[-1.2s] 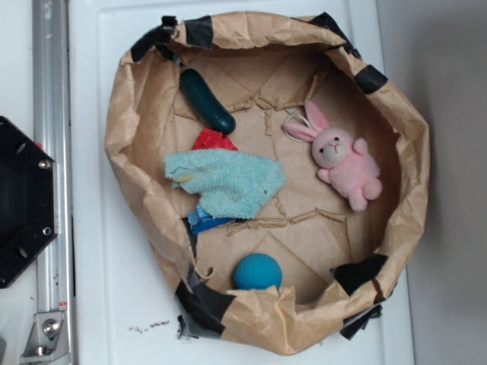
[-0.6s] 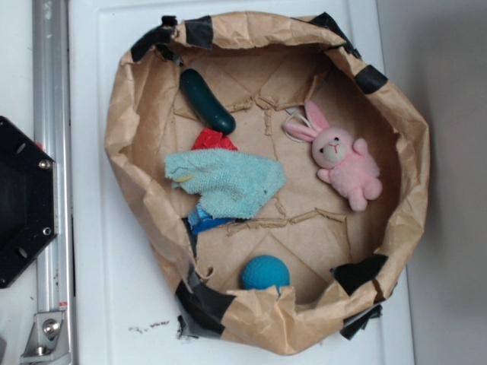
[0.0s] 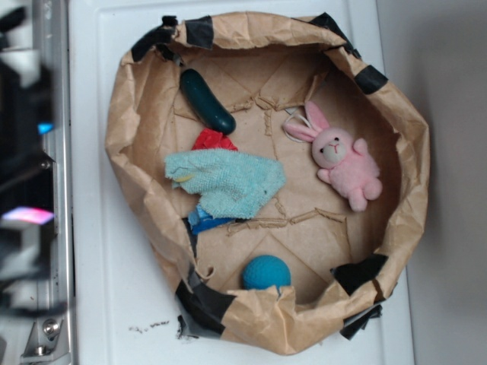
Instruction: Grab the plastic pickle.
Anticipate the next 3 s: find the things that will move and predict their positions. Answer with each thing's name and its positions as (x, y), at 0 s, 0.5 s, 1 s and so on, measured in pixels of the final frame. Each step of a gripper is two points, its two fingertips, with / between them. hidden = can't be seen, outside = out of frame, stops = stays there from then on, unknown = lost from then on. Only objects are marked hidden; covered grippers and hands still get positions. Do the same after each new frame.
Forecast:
dark green plastic pickle: (206, 102) hidden (206, 102) hidden hidden hidden (270, 80)
light teal cloth: (228, 181) (228, 181) (228, 181) (229, 181) (231, 181) (233, 186) (238, 209)
black robot gripper: outside (207, 124)/(235, 79) (208, 135)/(237, 88) (205, 133)/(234, 91) (200, 123)/(226, 90) (204, 112)/(226, 87) (241, 101)/(259, 71)

